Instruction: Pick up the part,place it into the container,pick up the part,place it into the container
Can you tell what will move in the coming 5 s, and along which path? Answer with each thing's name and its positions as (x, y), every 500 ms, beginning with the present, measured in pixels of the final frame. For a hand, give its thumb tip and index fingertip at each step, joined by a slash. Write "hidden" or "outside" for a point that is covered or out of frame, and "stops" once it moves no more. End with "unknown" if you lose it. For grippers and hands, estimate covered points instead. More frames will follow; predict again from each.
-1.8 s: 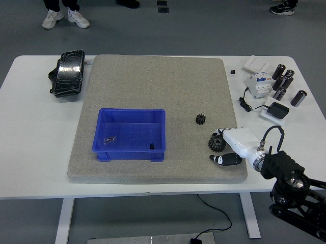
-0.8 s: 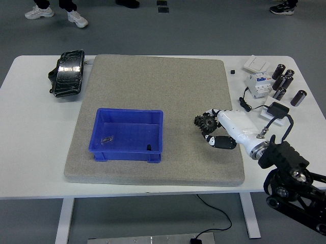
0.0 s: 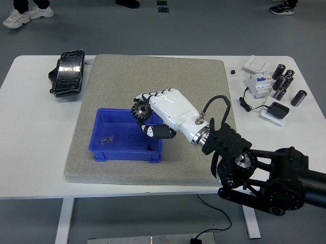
large black gear: (141, 111) (138, 134) (152, 142) stops
small shiny metal part: (107, 140) (107, 140) (125, 142) (129, 142) stops
white and black robot hand: (139, 121)/(135, 101) (142, 143)/(133, 121) (149, 118)/(144, 99) (171, 118)/(168, 101) (192, 126)/(191, 109) (198, 131)/(197, 115) (200, 126)/(196, 116) (197, 127)/(193, 117) (196, 126)/(192, 116) (195, 123)/(190, 108) (188, 126)/(189, 104)

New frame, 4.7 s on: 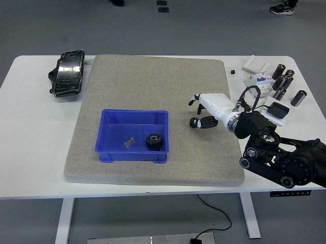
small black gear: (194, 123) (194, 123) (194, 123) (194, 123) (194, 123) (191, 112) (165, 113) (147, 125) (133, 139) (129, 141) (129, 141)
small shiny metal part: (129, 142) (129, 142) (129, 142) (129, 142) (129, 142) (129, 142) (129, 142) (129, 142) (123, 146) stops
white and black robot hand: (194, 122)/(190, 104) (184, 129)/(188, 103) (189, 129)/(193, 111) (190, 129)/(192, 115) (193, 128)/(193, 117) (191, 117)/(189, 107) (166, 118)/(161, 107) (149, 131)/(142, 120) (150, 132)/(143, 115) (152, 115)/(150, 92) (192, 85)/(197, 63)

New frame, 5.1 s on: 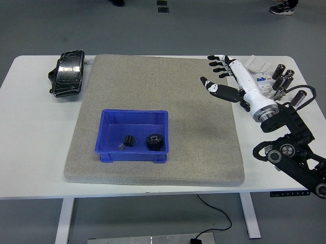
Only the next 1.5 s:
white and black robot hand: (202, 78)/(208, 57) (238, 84)/(247, 67) (259, 100)/(262, 78) (272, 99)/(264, 81)

